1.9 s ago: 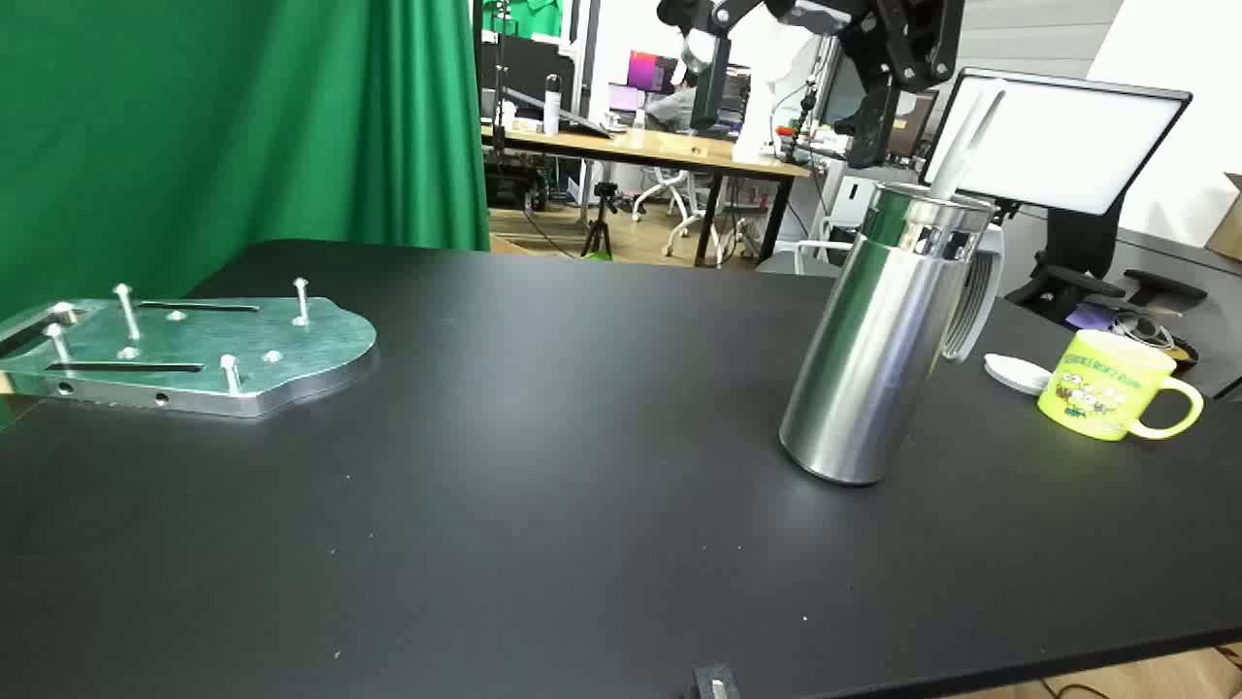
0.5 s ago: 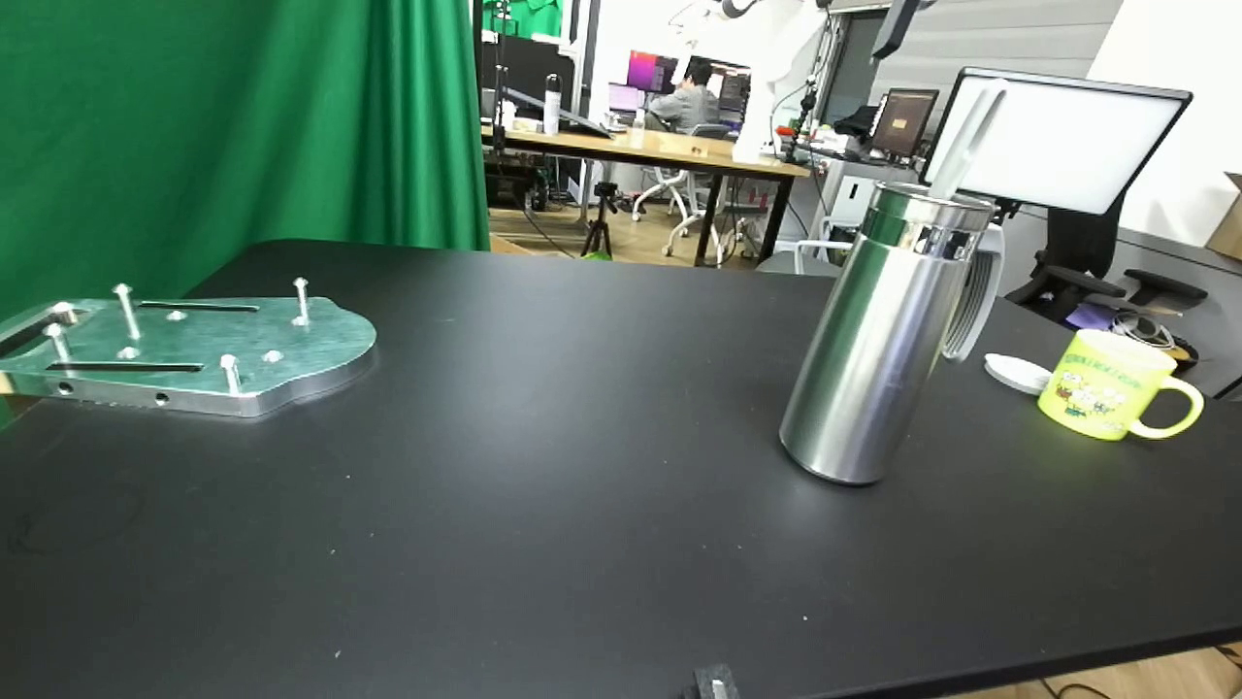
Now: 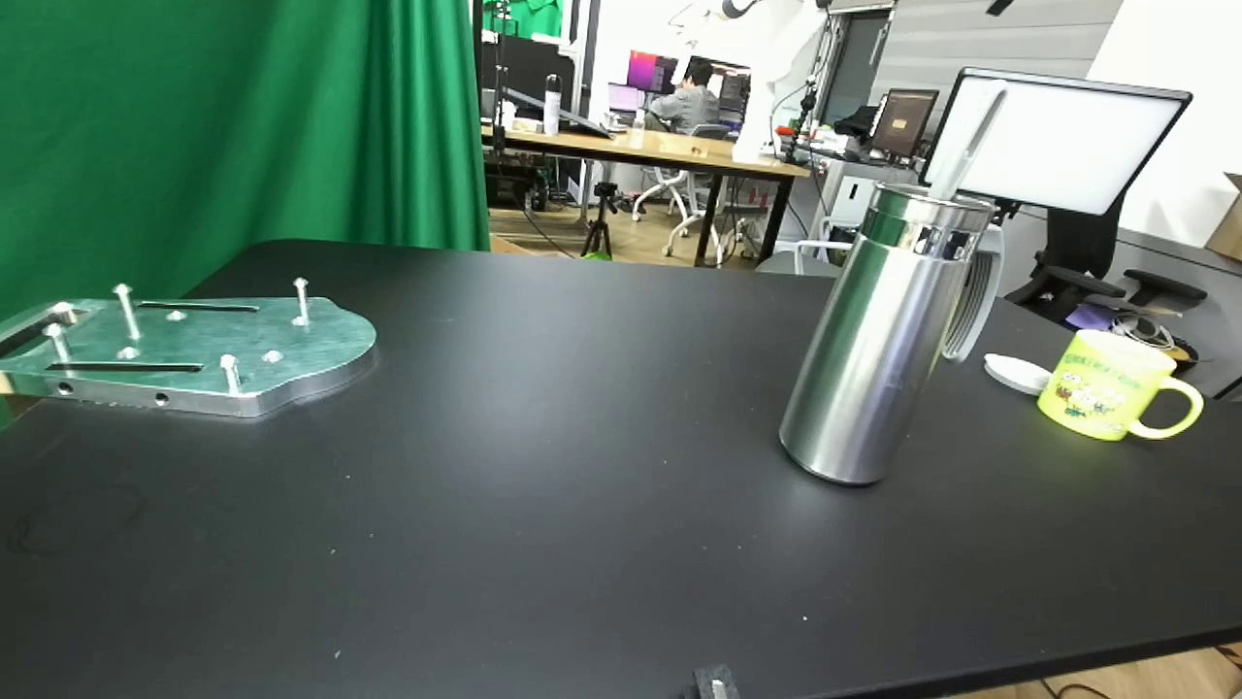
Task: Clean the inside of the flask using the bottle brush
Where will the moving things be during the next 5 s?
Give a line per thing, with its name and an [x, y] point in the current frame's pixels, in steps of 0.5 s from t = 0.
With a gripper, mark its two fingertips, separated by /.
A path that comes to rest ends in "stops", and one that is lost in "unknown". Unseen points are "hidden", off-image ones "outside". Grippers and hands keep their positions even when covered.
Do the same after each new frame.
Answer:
black robot gripper: [840, 0]/[992, 14] [846, 0]/[999, 15] [860, 0]/[1015, 17] [880, 8]/[1027, 39] [893, 19]/[1036, 45] [953, 46]/[1097, 58] [981, 62]/[1114, 81] [969, 93]/[1093, 118] [954, 111]/[1073, 137] [941, 129]/[1039, 151] [934, 137]/[989, 150]

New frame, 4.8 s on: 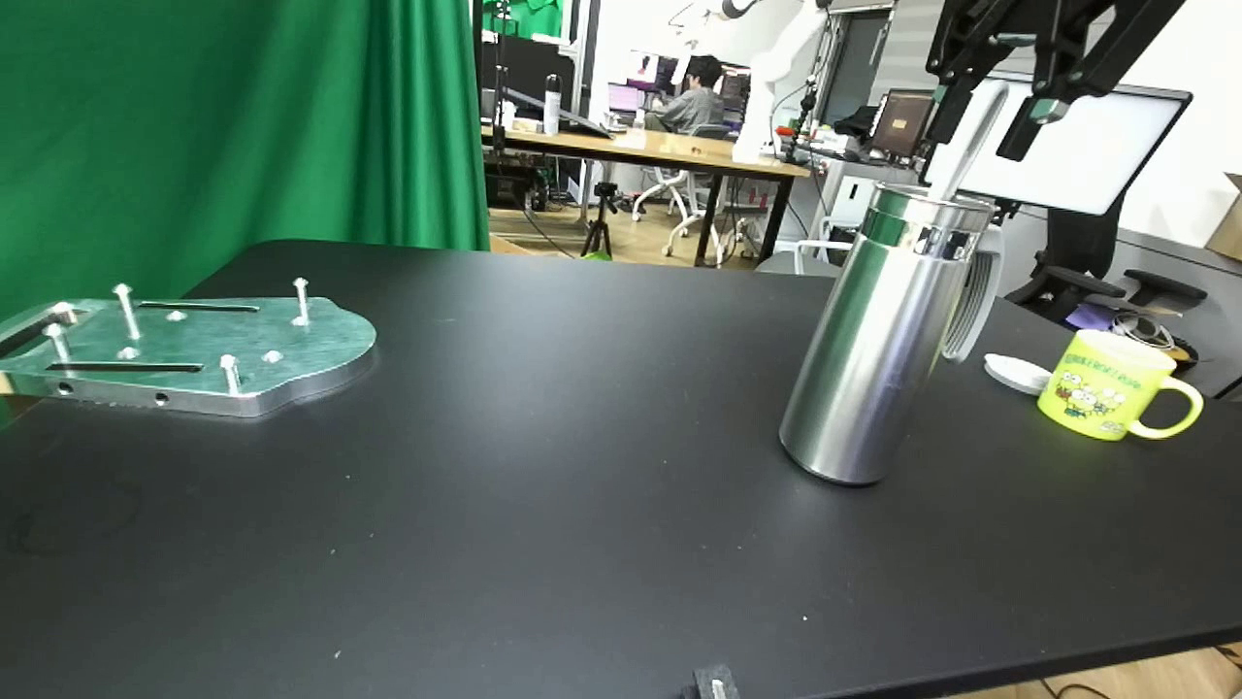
stainless steel flask: [887, 332] [887, 332] [879, 340] [875, 344] [873, 325] [857, 307] [841, 297] [842, 299] [836, 297] [826, 294] [821, 292]
white bottle brush: [916, 262] [900, 257] [937, 182] [958, 136] [940, 169] [904, 202] [875, 209] [875, 201] [886, 172] [901, 132] [890, 157]
black robot gripper: [937, 140]/[1009, 157] [928, 133]/[958, 139] outside outside [955, 50]/[982, 60] [931, 83]/[958, 93] [901, 121]/[928, 130] [895, 116]/[920, 124] outside outside outside

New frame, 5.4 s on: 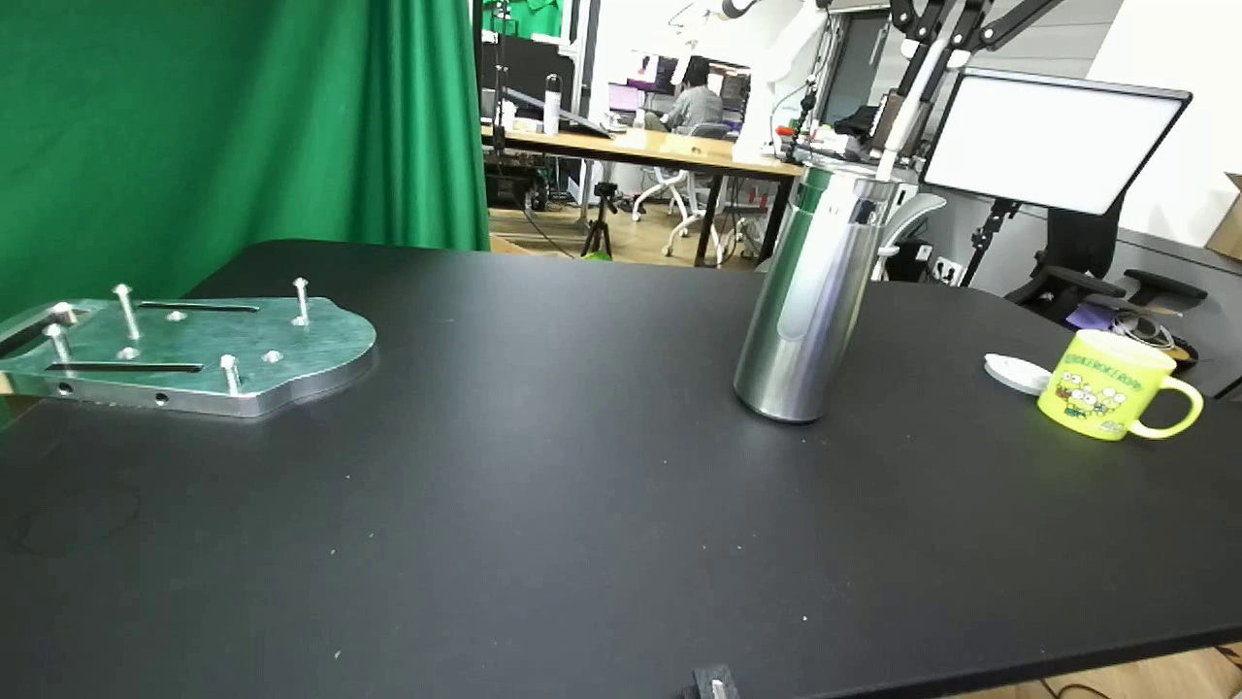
stainless steel flask: [819, 291] [817, 291] [794, 284] [794, 284] [793, 283] [782, 279] [760, 273] stops
white bottle brush: [871, 204] [854, 182] [856, 93] [860, 149] [835, 192] [817, 159] [807, 113] [800, 138] [793, 163] [792, 139] [806, 130]
black robot gripper: [904, 93]/[926, 101] [869, 56]/[893, 64] outside outside [865, 75]/[888, 81] [840, 64]/[864, 70] outside outside [805, 70]/[827, 76] [804, 25]/[825, 31] [819, 3]/[841, 9]

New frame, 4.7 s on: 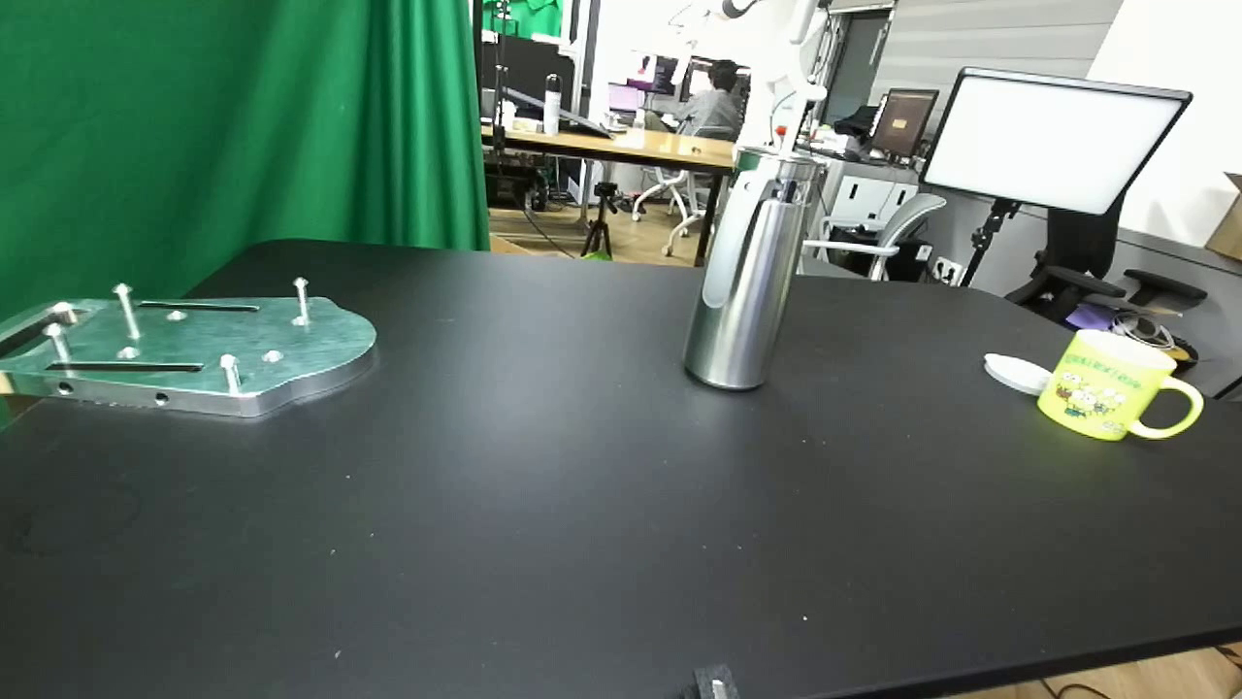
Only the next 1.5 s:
white bottle brush: [794, 120] [811, 138] [807, 198] [790, 166]
black robot gripper: [803, 0]/[825, 6] [825, 10]/[848, 16] [829, 103]/[852, 109] [810, 58]/[832, 64]

